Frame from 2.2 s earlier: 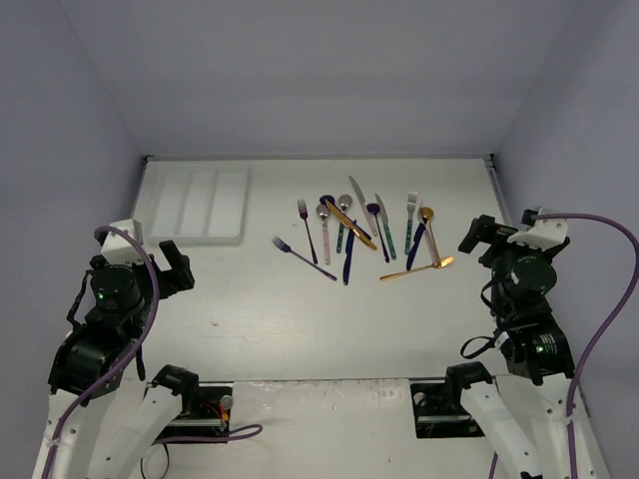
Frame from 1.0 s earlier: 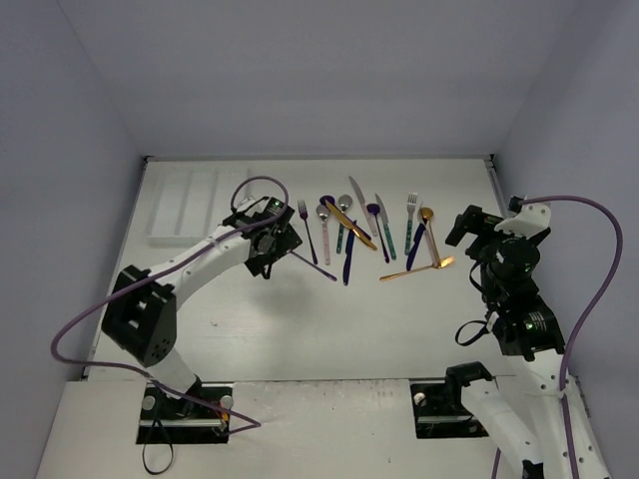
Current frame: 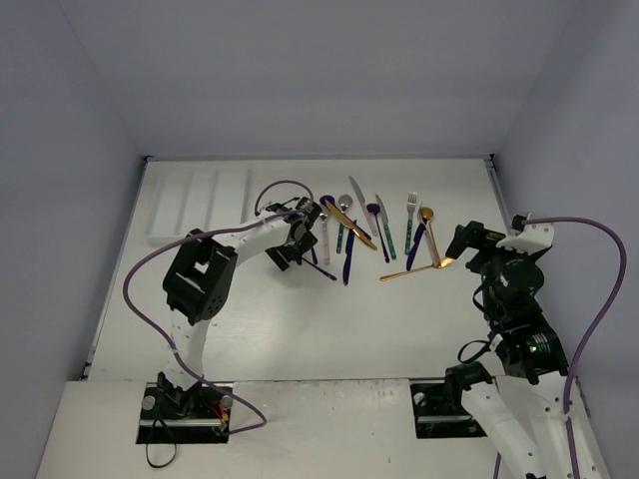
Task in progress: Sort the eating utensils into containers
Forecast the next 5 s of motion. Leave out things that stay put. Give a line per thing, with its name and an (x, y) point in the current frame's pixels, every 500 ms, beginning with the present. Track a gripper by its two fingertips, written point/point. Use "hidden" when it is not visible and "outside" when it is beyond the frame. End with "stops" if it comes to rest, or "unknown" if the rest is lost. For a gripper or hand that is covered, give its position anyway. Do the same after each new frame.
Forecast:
iridescent blue-purple fork: (303, 257) (298, 262) (284, 273) (274, 281) (267, 287) (258, 284) (206, 236) (162, 199) (163, 201) (168, 205) (169, 205)
robot's left gripper: (286, 266)/(305, 251) (286, 265)/(294, 258) (271, 265)/(277, 261) (260, 270)/(264, 270) (249, 285)/(259, 282) (254, 283)/(257, 281) (193, 213)/(197, 212) (159, 173)/(163, 174) (167, 197)/(170, 197) (156, 195)/(182, 196) (187, 165)/(222, 158)
robot's right gripper: (458, 225)/(503, 237) (465, 227)/(510, 240) (465, 227)/(510, 241) (465, 227)/(510, 241) (463, 226)/(508, 240) (463, 227)/(508, 240) (461, 225)/(506, 237) (443, 227)/(488, 234) (433, 229)/(477, 233) (423, 232)/(465, 234) (407, 221)/(446, 228)

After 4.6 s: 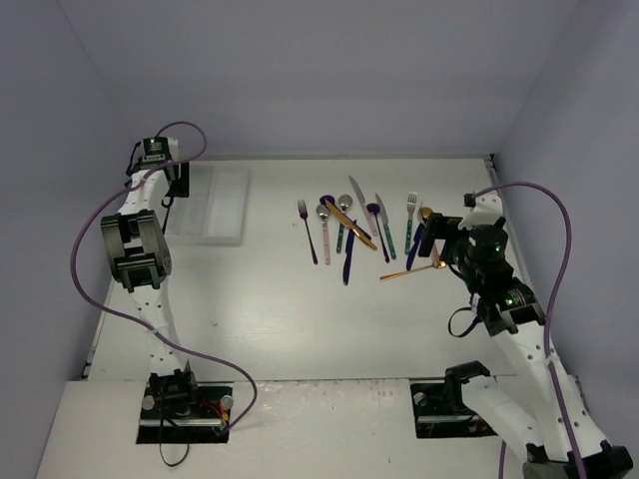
dark purple fork: (308, 231) (308, 231) (308, 231) (308, 231) (308, 231) (302, 231) (257, 213) (197, 202) hidden (164, 205) (164, 205)
robot's left gripper: (155, 194)/(182, 195) (197, 167)/(232, 159) (277, 219)/(308, 215) (295, 232)/(314, 229) (298, 232)/(311, 230) (299, 230)/(302, 229) (257, 219)/(261, 219) (180, 189)/(184, 190) (160, 197)/(164, 197) (165, 201)/(168, 202) (153, 196)/(177, 196)
robot's right gripper: (422, 231)/(464, 233) (407, 221)/(445, 229) (409, 232)/(447, 241) (408, 241)/(446, 248) (404, 251)/(441, 257) (403, 254)/(440, 260) (402, 254)/(439, 260) (397, 257)/(433, 261) (393, 260)/(428, 263) stops

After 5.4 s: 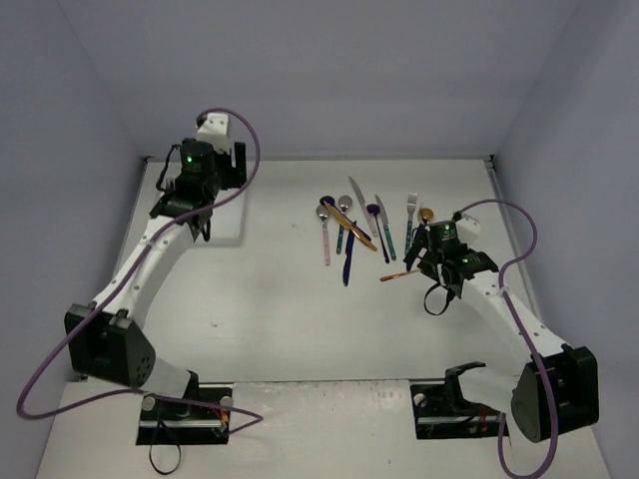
gold fork: (418, 268) (418, 268) (418, 268) (417, 272) (407, 281) (395, 279) (375, 258) (355, 240) (353, 231) stops
robot's left gripper: (207, 164)/(238, 166) (216, 225)/(246, 231) (215, 228)/(245, 235) (214, 227)/(244, 235) (214, 227)/(244, 235) (214, 228)/(245, 235) (251, 237)/(279, 247) (309, 245)/(332, 254) (331, 255)/(346, 261) (341, 257)/(348, 259) (344, 260)/(346, 260)
robot's right gripper: (412, 258)/(441, 274) (428, 255)/(444, 273) (426, 261)/(438, 275) (428, 268)/(430, 270) (409, 276)/(411, 278) (411, 283)/(413, 285) (379, 236)/(381, 237) (362, 218)/(364, 220) (362, 211)/(365, 212) stops

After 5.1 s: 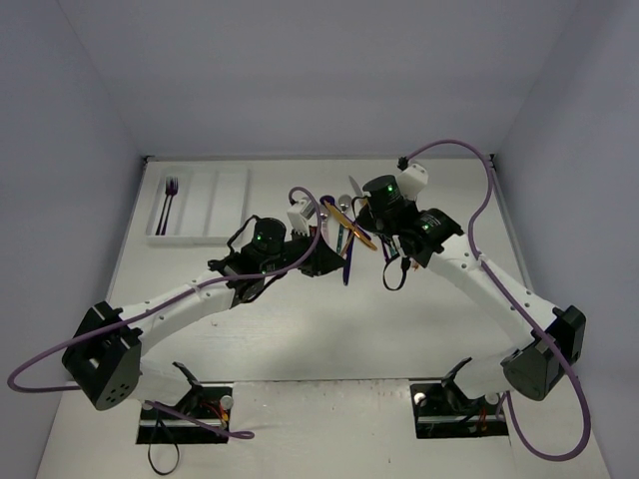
gold fork: (354, 227) (340, 223) (262, 206) (183, 194) (164, 203) stops
robot's left gripper: (344, 260)/(346, 261) (337, 266)/(340, 267) (254, 234)/(255, 233) (189, 216)/(190, 213) (169, 213)/(170, 210) (170, 214)/(171, 209) (168, 221)/(172, 209) (153, 228)/(162, 213) (160, 200)/(179, 192) (186, 235)/(209, 232) (193, 243)/(216, 242)
robot's right gripper: (361, 211)/(364, 212) (350, 203)/(381, 218) (397, 201)/(432, 221) (399, 215)/(437, 231) (401, 220)/(440, 234) (400, 222)/(438, 235) (400, 223)/(438, 237) (401, 226)/(440, 239) (408, 225)/(445, 239) (419, 235)/(438, 242) (405, 218)/(418, 222)

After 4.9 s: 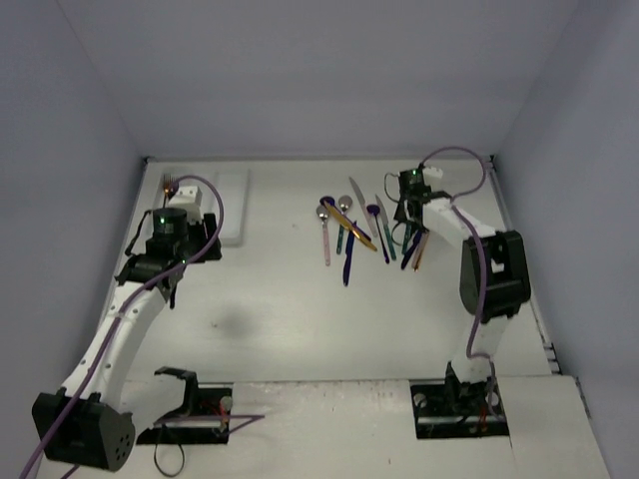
silver fork with green handle: (408, 223) (408, 222) (404, 217) (390, 215) (375, 220) (370, 222) (362, 219) (354, 216) (301, 215) (201, 192) (166, 188)
robot's left gripper: (193, 244)/(217, 242) (193, 243)/(217, 241) (209, 242)/(232, 241) (285, 240)/(308, 250) (339, 246)/(359, 262) (335, 240)/(354, 248) (351, 252)/(368, 256) (352, 250)/(356, 250) (303, 242)/(306, 241) (187, 211)/(190, 208) (173, 214)/(176, 212)
robot's right gripper: (407, 218)/(420, 222) (407, 220)/(417, 223) (407, 216)/(411, 217) (381, 203)/(385, 204) (372, 214)/(376, 216) (369, 213)/(373, 214) (358, 218)/(362, 219) (357, 215)/(361, 216) (348, 208)/(378, 219) (388, 215)/(418, 228) (387, 224)/(418, 234)

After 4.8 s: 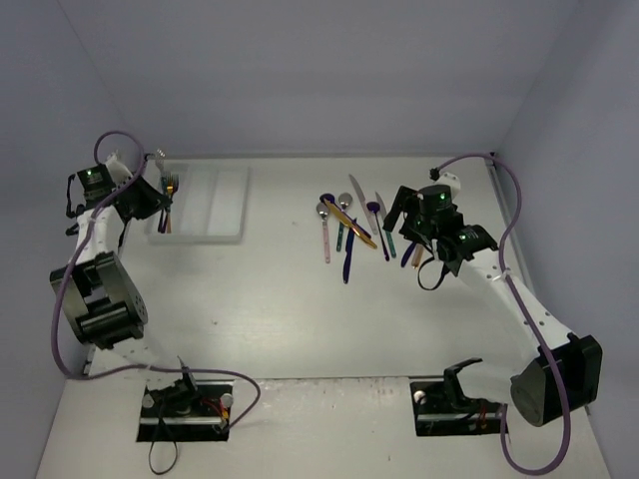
silver fork with green handle: (165, 183) (168, 196) (178, 204) stops
robot's left gripper: (170, 205)/(173, 202) (169, 218)/(173, 216) (159, 221)/(171, 215) (170, 189)/(194, 184) (206, 245)/(230, 245) stops
robot's right gripper: (387, 221)/(418, 231) (387, 228)/(418, 237) (392, 235)/(422, 244) (413, 240)/(431, 248) (421, 232)/(432, 237) (419, 234)/(425, 237) (418, 231)/(422, 233) (406, 234)/(416, 236) (409, 230)/(420, 233) (407, 224)/(414, 226) (407, 227)/(414, 229)

